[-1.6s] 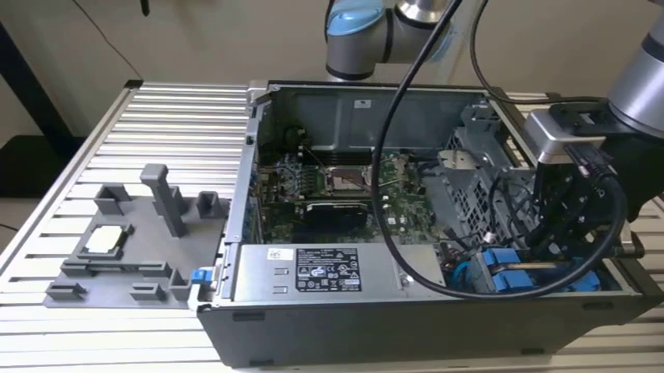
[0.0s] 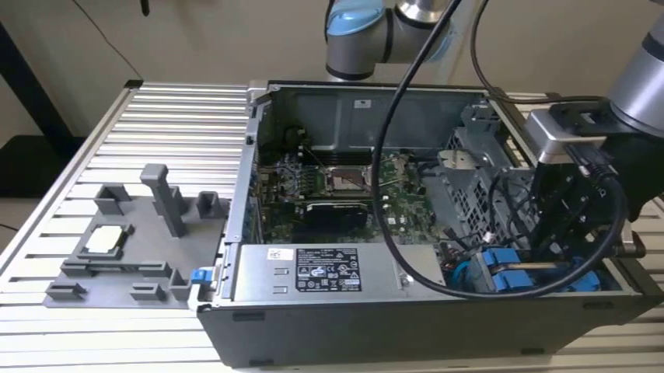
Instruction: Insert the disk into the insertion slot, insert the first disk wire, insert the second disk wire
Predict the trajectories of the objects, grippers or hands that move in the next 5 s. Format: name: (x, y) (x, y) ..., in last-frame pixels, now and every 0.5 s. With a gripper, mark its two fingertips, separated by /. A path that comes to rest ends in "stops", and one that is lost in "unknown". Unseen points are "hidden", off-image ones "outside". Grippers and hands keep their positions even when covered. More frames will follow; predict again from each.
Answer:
gripper: (537, 244)/(543, 254) (537, 245)/(542, 254) (539, 246)/(541, 251) (538, 247)/(541, 252) (537, 249)/(539, 254) (536, 247)/(540, 256) (536, 245)/(542, 256) (539, 241)/(546, 252) (543, 237)/(550, 248) (551, 227)/(559, 239) (557, 221)/(564, 233)

